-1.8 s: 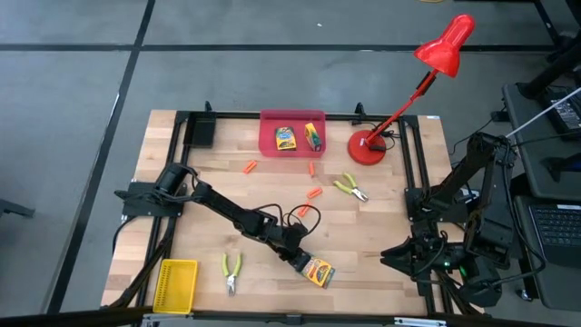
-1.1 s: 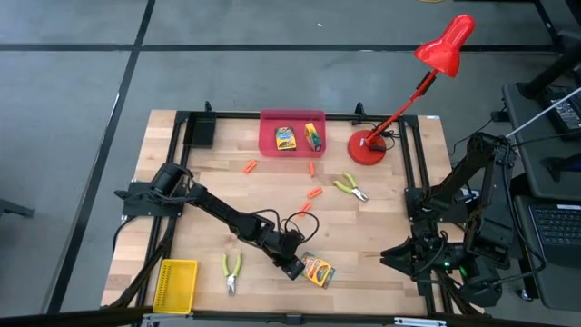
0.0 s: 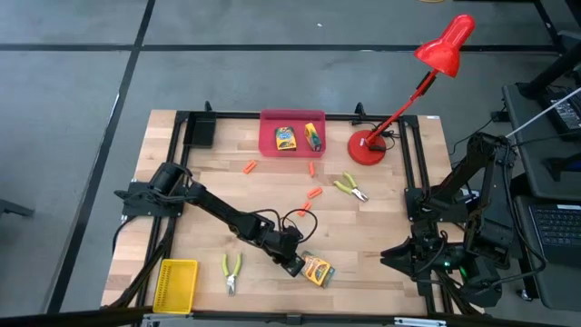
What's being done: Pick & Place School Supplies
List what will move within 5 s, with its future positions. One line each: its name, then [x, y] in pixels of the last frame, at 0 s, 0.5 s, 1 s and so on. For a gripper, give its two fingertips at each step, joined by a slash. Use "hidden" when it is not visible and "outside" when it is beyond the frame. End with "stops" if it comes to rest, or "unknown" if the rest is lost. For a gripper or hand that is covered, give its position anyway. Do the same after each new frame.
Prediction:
yellow crayon box: [317, 270] [304, 257] stops
robot's left gripper: [296, 265]/[296, 265] [291, 259]/[291, 259] [289, 255]/[289, 255] [284, 226]/[284, 226] [287, 259]/[291, 267] [307, 259]/[310, 273] [305, 257]/[309, 270] [305, 260]/[308, 269] [304, 259]/[307, 268] [304, 261]/[307, 270] [306, 259]/[306, 259]

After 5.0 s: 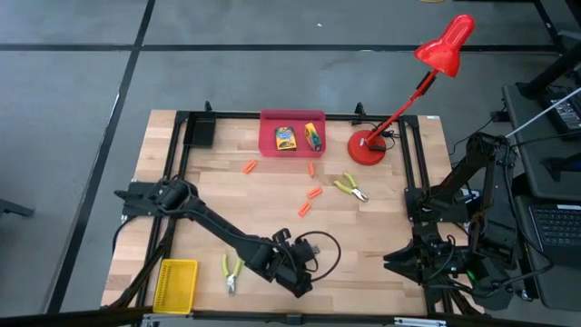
yellow crayon box: [308, 255] [314, 208] [311, 144] [300, 124] [304, 132] stops
robot's left gripper: [306, 259]/[306, 259] [307, 206]/[307, 206] [298, 135]/[298, 135] [294, 110]/[294, 110] [295, 120]/[295, 120] [301, 125]/[308, 131] [262, 143]/[270, 154] [251, 171]/[260, 178] [243, 160]/[250, 167] [245, 163]/[251, 171] [247, 166]/[251, 171]
robot's right gripper: [384, 265]/[383, 258] [383, 259]/[383, 252] [384, 252]/[383, 245] [384, 242]/[384, 236] [382, 238]/[382, 232] [382, 239]/[382, 234] [382, 240]/[382, 234] [383, 244]/[383, 237] [381, 237]/[381, 231] [375, 226]/[376, 221] [376, 225]/[376, 220]

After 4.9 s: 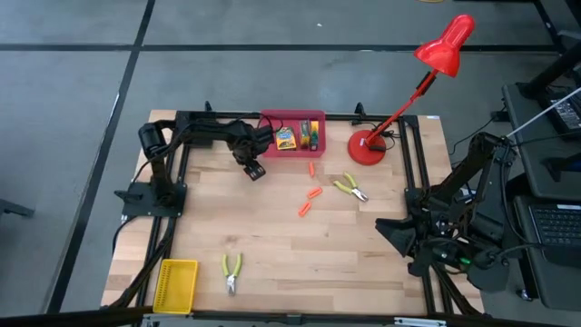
small orange eraser: hidden hidden [214, 138] [212, 134] [210, 130] stops
robot's left gripper: [246, 166]/[251, 172] [249, 165]/[251, 167] [214, 137]/[217, 138] [204, 125]/[208, 125] [214, 125]/[225, 126] [273, 171]/[281, 177] [309, 183]/[318, 185] [309, 172]/[315, 172] [312, 174]/[319, 174] [309, 172]/[314, 172] [308, 174]/[312, 173]

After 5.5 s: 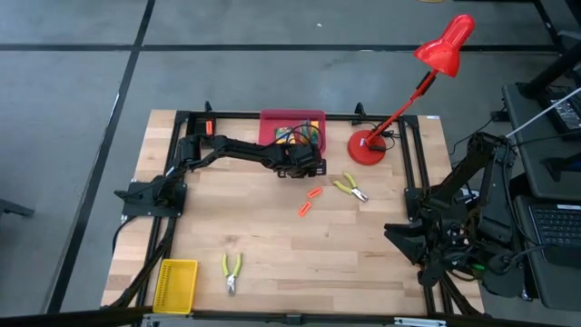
robot's left gripper: [308, 174]/[313, 173] [309, 172]/[315, 172] [310, 173]/[316, 172] [310, 172]/[314, 172] [315, 172]/[318, 172] [241, 145]/[246, 145] [202, 135]/[206, 133] [202, 122]/[208, 119] [234, 131]/[242, 130] [271, 190]/[277, 198] [291, 203]/[296, 213]
robot's right gripper: [385, 232]/[385, 226] [385, 232]/[385, 226] [384, 234]/[384, 228] [388, 235]/[387, 229] [388, 235]/[387, 228] [388, 234]/[388, 227] [389, 229]/[389, 223] [382, 218]/[383, 213] [381, 217]/[382, 212] [382, 218]/[382, 213] [379, 224]/[380, 218]

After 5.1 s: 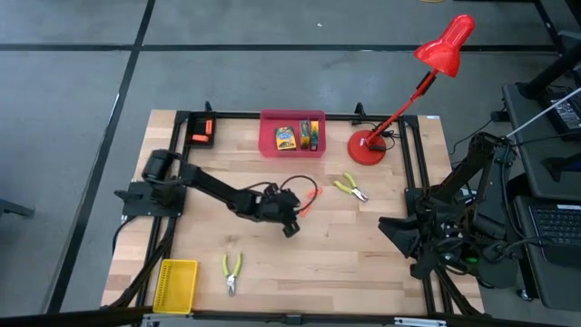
small orange eraser: [304, 209] hidden hidden [288, 186] hidden hidden hidden [211, 134] stops
robot's left gripper: [294, 204]/[299, 213] [304, 207]/[309, 216] [298, 204]/[303, 210] [287, 184]/[288, 185] [214, 147]/[216, 146] [211, 132]/[212, 132] [204, 127]/[211, 125] [252, 140]/[259, 142] [286, 184]/[290, 191] [304, 189]/[308, 197] [308, 191]/[313, 200]

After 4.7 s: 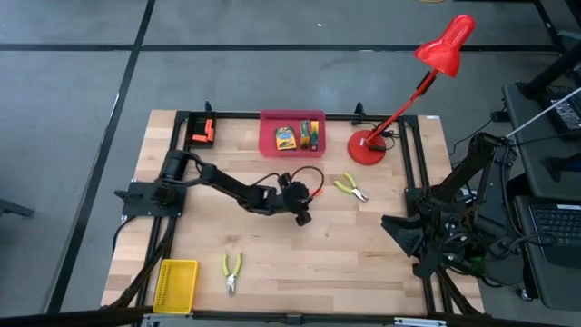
small orange eraser: [314, 193] [314, 193] [314, 193] [315, 193] [315, 192] [315, 191] [317, 183] [304, 157] [279, 132] hidden hidden
robot's left gripper: [308, 190]/[313, 199] [308, 189]/[313, 197] [310, 189]/[314, 196] [310, 192]/[315, 200] [311, 190]/[315, 197] [312, 192]/[314, 195] [315, 190]/[318, 193] [308, 158]/[312, 159] [250, 124]/[254, 124] [206, 132]/[210, 130] [209, 129]/[214, 127]

